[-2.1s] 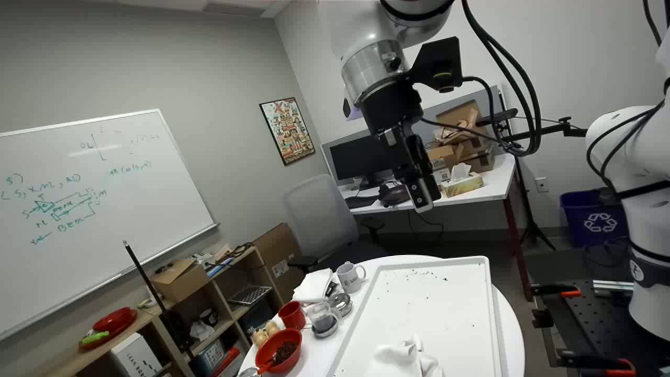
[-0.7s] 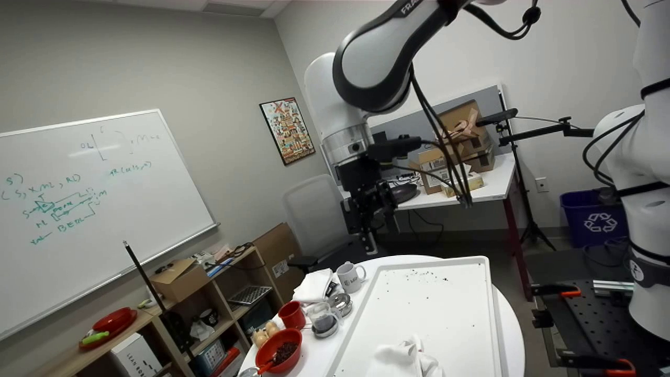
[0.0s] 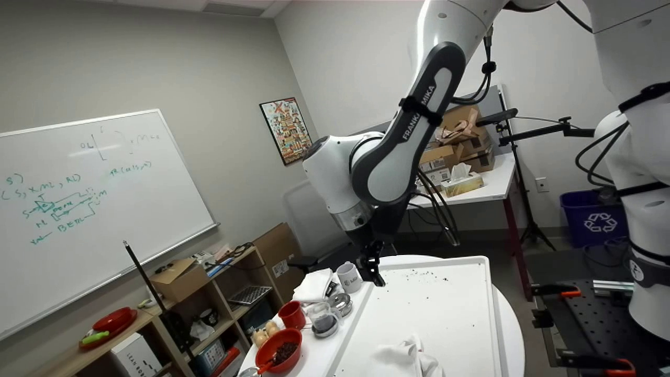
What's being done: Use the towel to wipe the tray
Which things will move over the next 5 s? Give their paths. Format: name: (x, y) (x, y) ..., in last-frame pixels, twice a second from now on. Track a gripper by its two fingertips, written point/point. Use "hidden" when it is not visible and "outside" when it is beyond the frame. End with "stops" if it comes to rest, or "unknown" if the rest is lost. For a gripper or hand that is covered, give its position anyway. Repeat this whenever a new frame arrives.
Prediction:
gripper: (391, 255)/(380, 284) (386, 262)/(376, 289) (389, 289)/(376, 312) (393, 291)/(380, 313) (391, 292)/(377, 314) (392, 305)/(378, 329) (392, 327)/(379, 353) (404, 348)/(393, 376) (413, 352)/outside (415, 364)/outside (408, 369)/(407, 370)

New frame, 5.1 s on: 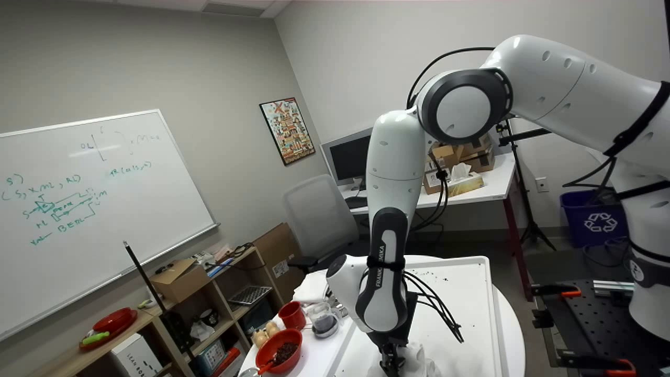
white towel with red stripes: (404, 371) (417, 373) (429, 375) (445, 376) (454, 372) (450, 354) (446, 329) (441, 308) (436, 301) (432, 287) (425, 288)
gripper: (407, 364)/(406, 365) (413, 357)/(413, 359) (426, 376)/outside outside outside (460, 351)/(460, 353) (458, 326)/(457, 328) (456, 306)/(454, 307) (445, 295)/(443, 296) (431, 278)/(430, 278) (422, 260)/(421, 261)

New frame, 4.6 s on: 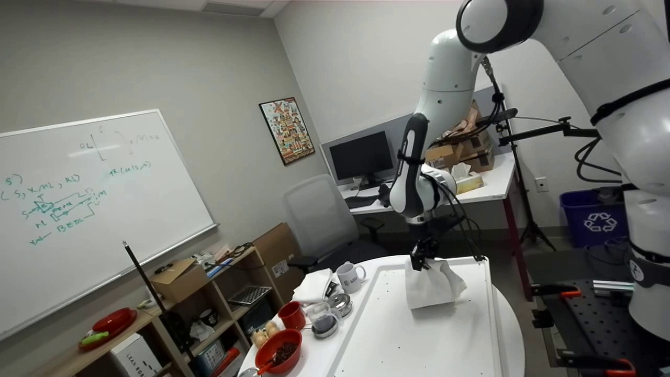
white towel with red stripes: (431, 284) (423, 289) (415, 294) (429, 319) (446, 348) (436, 360) (414, 364) (394, 363) (394, 366) (398, 371) (402, 370)
gripper: (430, 273)/(429, 274) (420, 257)/(419, 258) (409, 255)/(409, 256) (421, 295)/(421, 297) (429, 323)/(430, 325) (418, 335)/(420, 337) (389, 347)/(390, 349) (368, 345)/(369, 347) (378, 359)/(379, 360) (390, 374)/(391, 375) (392, 374)/(393, 375)

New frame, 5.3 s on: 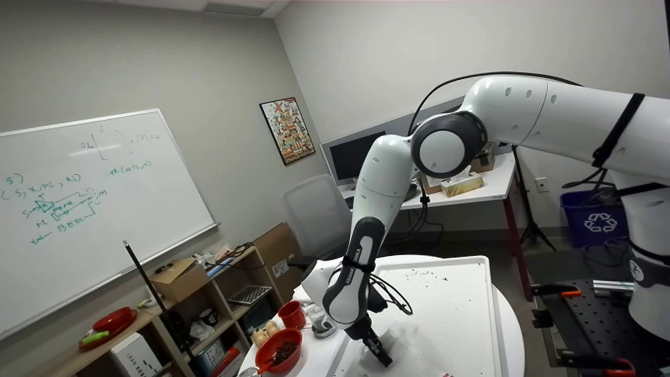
white towel with red stripes: (405, 367) (409, 346) (407, 327) (403, 311) (395, 309) (387, 309) (387, 317) (394, 331) (391, 338) (368, 338) (351, 347)
gripper: (389, 357)/(389, 359) (392, 323)/(392, 324) (401, 296)/(401, 297) (398, 285)/(397, 286) (380, 279)/(379, 280) (373, 280)/(372, 281) (377, 284)/(377, 286) (386, 302)/(387, 304) (381, 304)/(380, 307) (354, 301)/(353, 303) (335, 315)/(334, 317)

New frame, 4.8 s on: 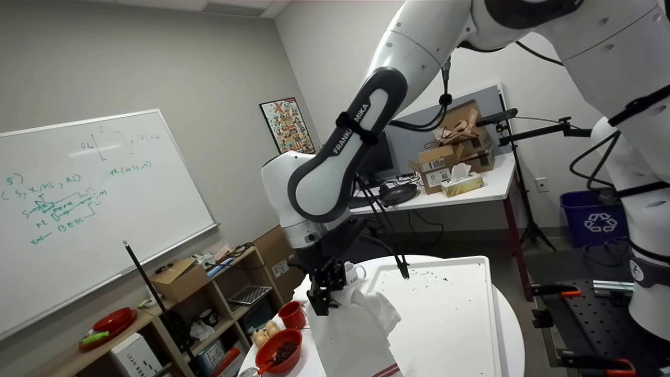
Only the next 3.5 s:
white towel with red stripes: (356, 341) (346, 354) (342, 365) (350, 371) (364, 376) stops
gripper: (342, 309)/(340, 311) (329, 324)/(328, 326) (329, 339)/(328, 342) (333, 349)/(331, 353) (334, 355)/(332, 359) (340, 365)/(339, 367) (361, 375)/outside (373, 368)/outside

